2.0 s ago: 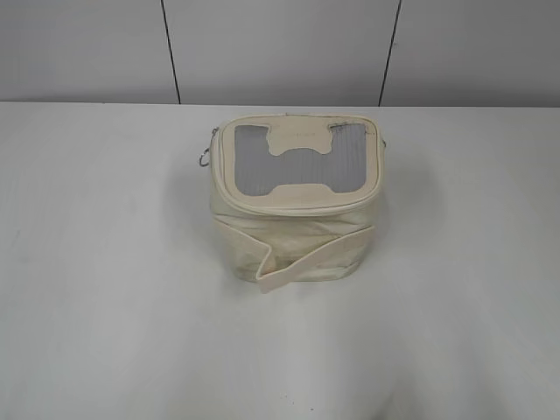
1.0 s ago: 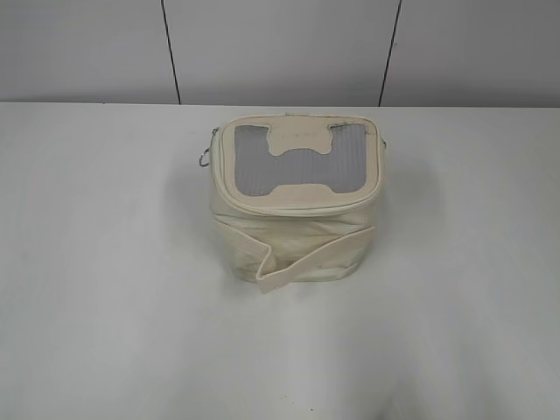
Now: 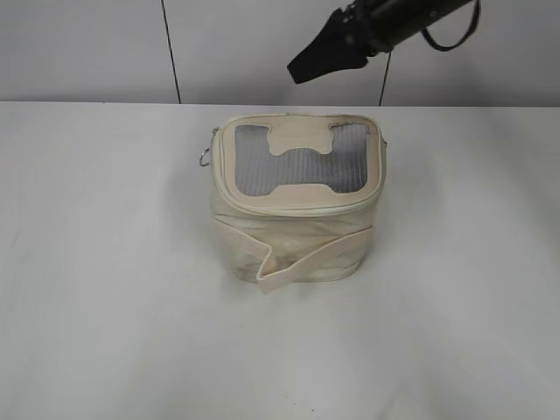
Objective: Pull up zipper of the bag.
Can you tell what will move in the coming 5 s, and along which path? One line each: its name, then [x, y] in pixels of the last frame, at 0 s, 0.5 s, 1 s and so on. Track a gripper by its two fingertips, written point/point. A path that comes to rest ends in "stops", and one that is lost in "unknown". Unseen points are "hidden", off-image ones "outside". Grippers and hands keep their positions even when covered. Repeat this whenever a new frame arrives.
metal ring zipper pull: [207, 151] [205, 149] [202, 146] [202, 146] [202, 146] [202, 146] [206, 162] [230, 223] [266, 237] [274, 243] [275, 240]
robot's left gripper: outside outside [46, 113]/[74, 115] [99, 85]/[116, 101] [176, 141]/[190, 173] [205, 148]/[211, 160] [190, 161]/[190, 161] [201, 241]/[202, 242] [284, 259]/[285, 261] [210, 169]/[232, 189] [289, 51]/[303, 60]
robot's right gripper: [290, 74]/[302, 66] [255, 128]/[267, 121] [257, 129]/[259, 128] [257, 129]/[259, 128] [257, 129]/[259, 128] [257, 129]/[258, 128] [257, 129]/[259, 128] [257, 129]/[258, 128] [256, 128]/[258, 128] [318, 61]/[335, 64] [416, 128]/[431, 130]

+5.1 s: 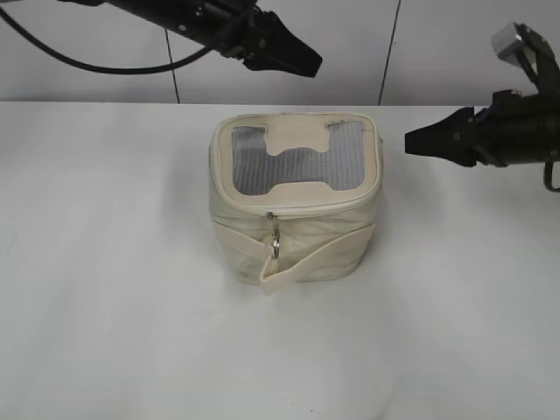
metal ring zipper pull: hidden hidden hidden hidden hidden hidden [363, 231] [347, 235] [330, 240] [319, 242] [318, 242]
robot's left gripper: [311, 64]/[323, 74] [323, 124]/[333, 133] [325, 130]/[326, 131] [324, 130]/[325, 131] [323, 130]/[324, 131] [325, 129]/[326, 130] [332, 132]/[333, 133] [333, 126]/[343, 128] [293, 64]/[310, 64] [171, 30]/[192, 34] outside
robot's right gripper: [410, 141]/[426, 140] [404, 160]/[420, 157] [379, 184]/[395, 175] [359, 177]/[377, 165] [357, 169]/[358, 169] [400, 215]/[401, 214] [311, 258]/[312, 258] [276, 274]/[286, 271] [368, 280]/[400, 271] [553, 324]/outside outside

